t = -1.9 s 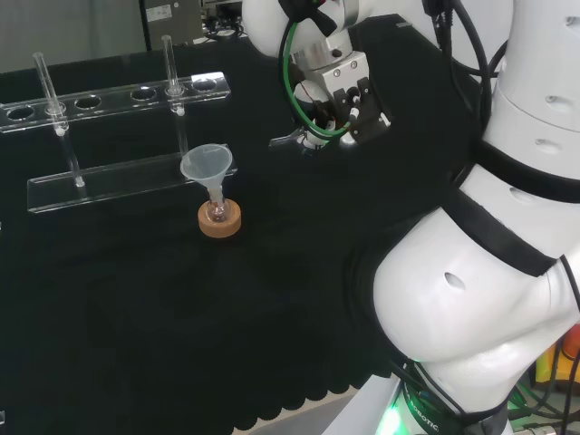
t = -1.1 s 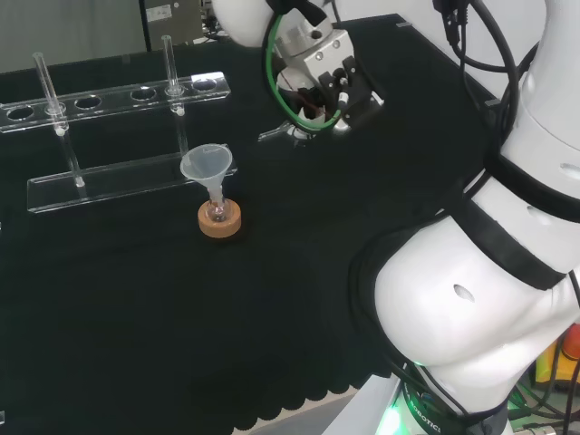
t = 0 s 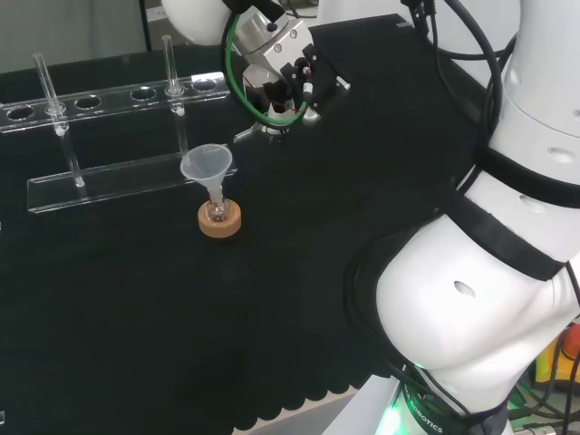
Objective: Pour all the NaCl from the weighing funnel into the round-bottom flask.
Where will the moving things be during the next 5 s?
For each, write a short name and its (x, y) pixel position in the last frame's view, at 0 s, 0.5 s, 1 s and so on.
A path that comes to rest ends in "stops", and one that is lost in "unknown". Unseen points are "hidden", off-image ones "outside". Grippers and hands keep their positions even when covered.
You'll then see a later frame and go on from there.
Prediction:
clear glass weighing funnel: (263, 127) (247, 127) (236, 134) (253, 131) (253, 131) (251, 131) (246, 132) (243, 132) stops
robot's hand: (278, 130) (264, 130) (251, 137) (269, 134) (270, 133) (270, 132) (266, 134) (257, 134) (258, 133) stops

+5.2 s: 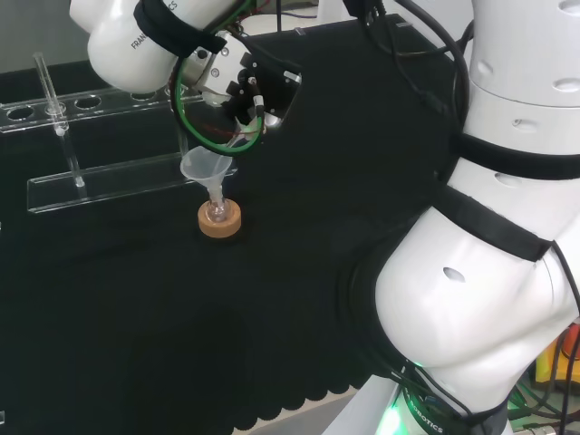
clear glass weighing funnel: (238, 133) (236, 134) (235, 135) (232, 135) (230, 135) (225, 135) (220, 138) (221, 140) (221, 141) (217, 138) (216, 129)
robot's hand: (259, 129) (256, 125) (251, 127) (249, 128) (247, 125) (241, 123) (240, 119) (238, 117) (239, 116) (234, 113) (231, 108)

